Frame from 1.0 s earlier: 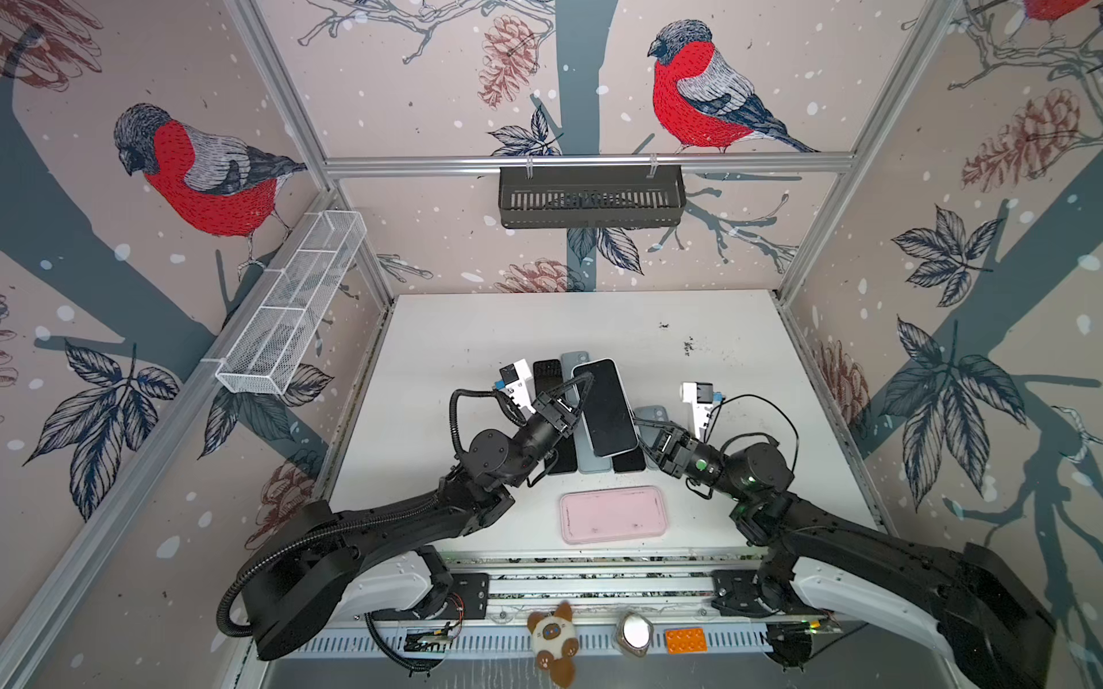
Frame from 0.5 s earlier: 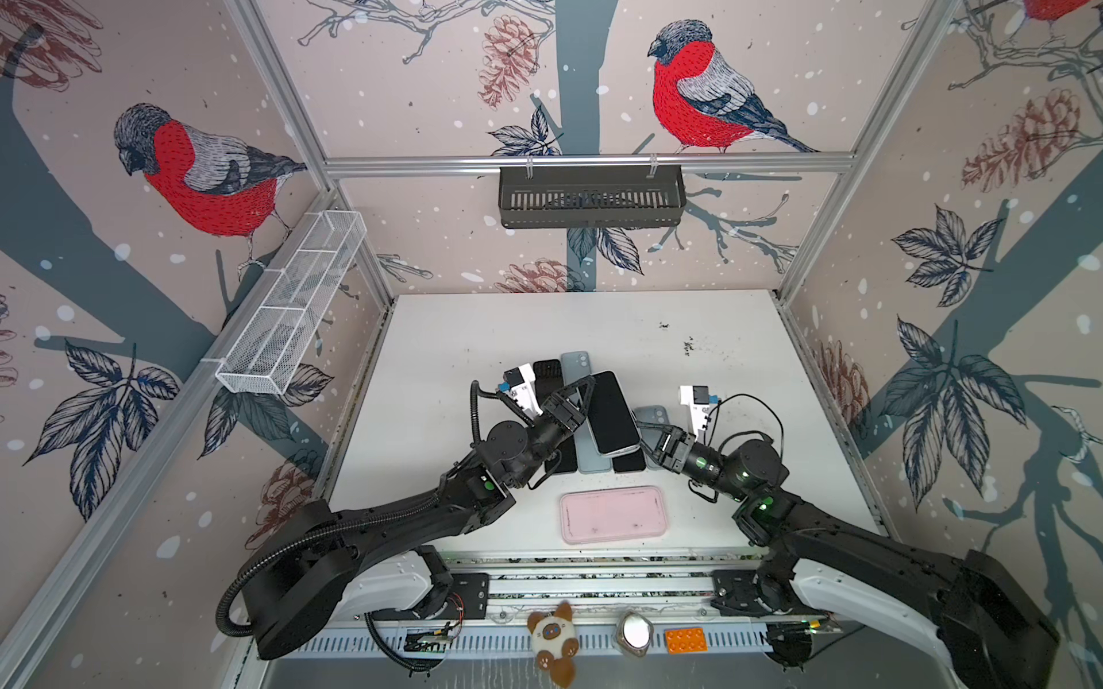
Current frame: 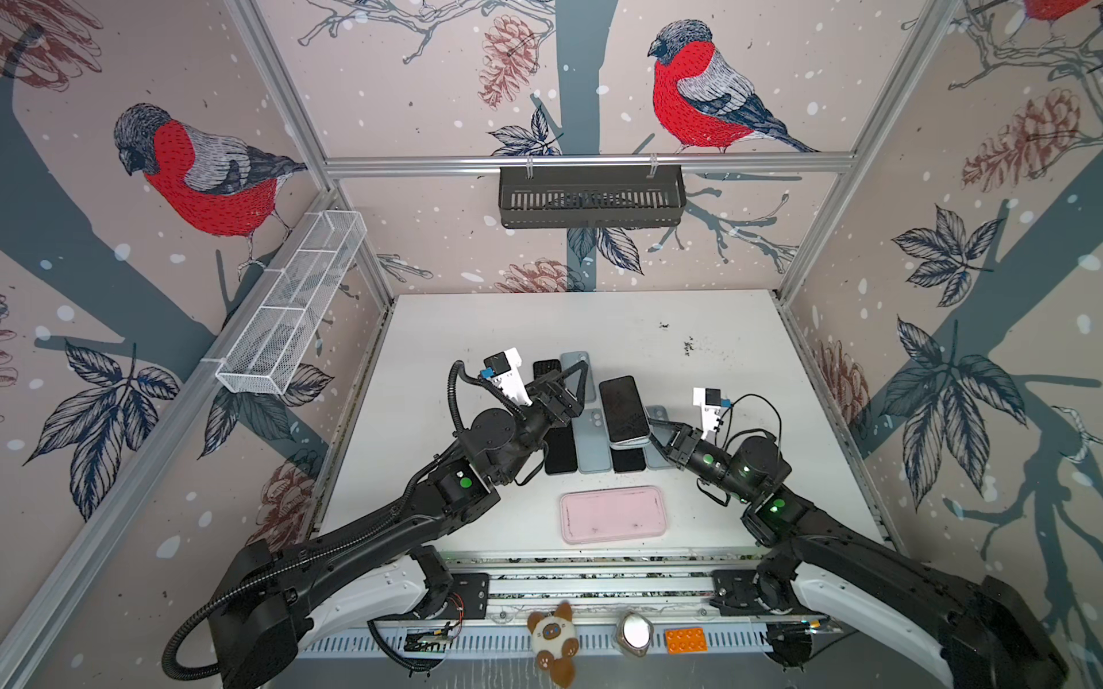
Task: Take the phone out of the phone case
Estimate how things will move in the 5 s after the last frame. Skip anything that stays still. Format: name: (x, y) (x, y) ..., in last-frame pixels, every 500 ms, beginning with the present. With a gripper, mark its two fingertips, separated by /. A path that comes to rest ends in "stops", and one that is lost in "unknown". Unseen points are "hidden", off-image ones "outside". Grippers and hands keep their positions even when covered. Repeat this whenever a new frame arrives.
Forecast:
black phone: (624, 410) (629, 410) (629, 412) (629, 412) (630, 413) (631, 413) (627, 405) (621, 387) stops
light blue phone case: (624, 413) (630, 413) (631, 413) (631, 414) (633, 414) (635, 414) (646, 400) (659, 375) (655, 376) stops
robot's left gripper: (559, 371)/(586, 364) (616, 395)/(658, 427) (634, 413)/(661, 442) (631, 414)/(649, 433) (642, 421)/(646, 424) (636, 411)/(639, 415) (634, 399)/(637, 403) (628, 381)/(631, 384) (635, 385)/(636, 388) (630, 384)/(630, 387) (625, 382)/(627, 400)
robot's right gripper: (642, 422)/(642, 422) (647, 420)/(647, 420) (647, 420)/(648, 420) (648, 420)/(648, 421) (648, 422)/(648, 423) (649, 422)/(649, 422) (662, 411)/(663, 412) (676, 382)/(677, 383) (672, 380)/(672, 381) (668, 385)/(668, 386) (664, 385)/(665, 386)

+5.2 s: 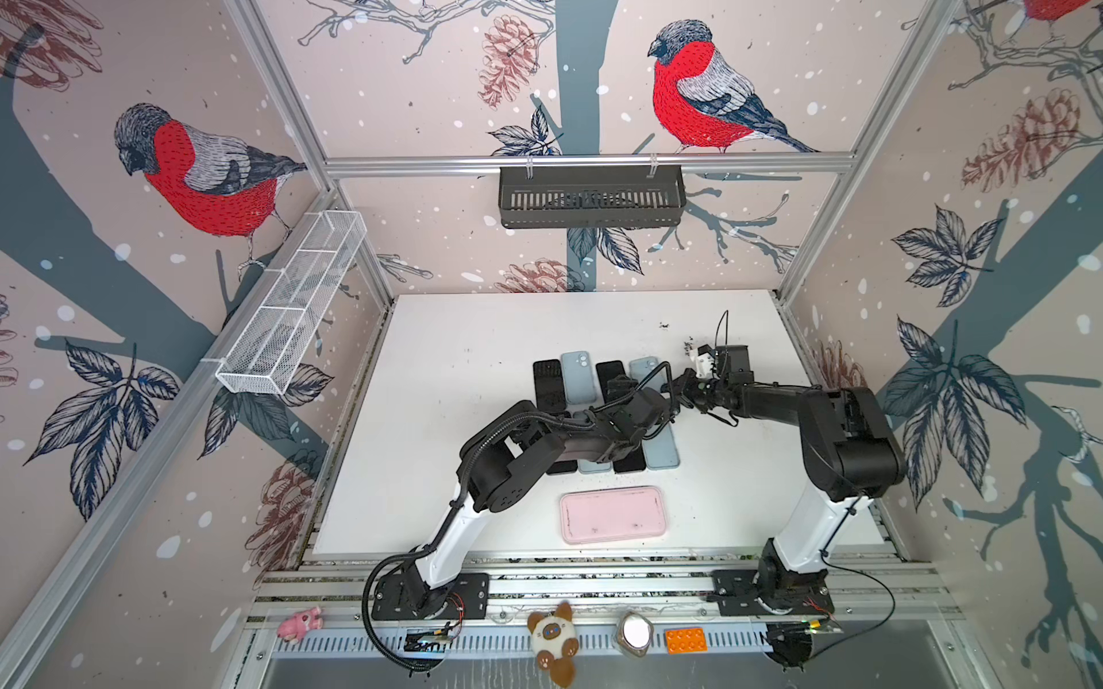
robot's left gripper: (624, 376)/(626, 405) (621, 369)/(625, 403) (620, 365)/(628, 400) (620, 350)/(636, 387) (599, 334)/(633, 365) (544, 346)/(592, 365) (410, 408)/(458, 392) (425, 409)/(469, 404) (425, 389)/(469, 386) stops
robot's right gripper: (664, 386)/(665, 387) (663, 387)/(663, 388) (663, 389)/(663, 389) (658, 390)/(658, 390) (654, 382)/(660, 387) (665, 363)/(692, 376) (716, 384)/(758, 392) (740, 393)/(784, 405) (743, 386)/(789, 398) (742, 376)/(785, 387) (739, 379)/(781, 392)

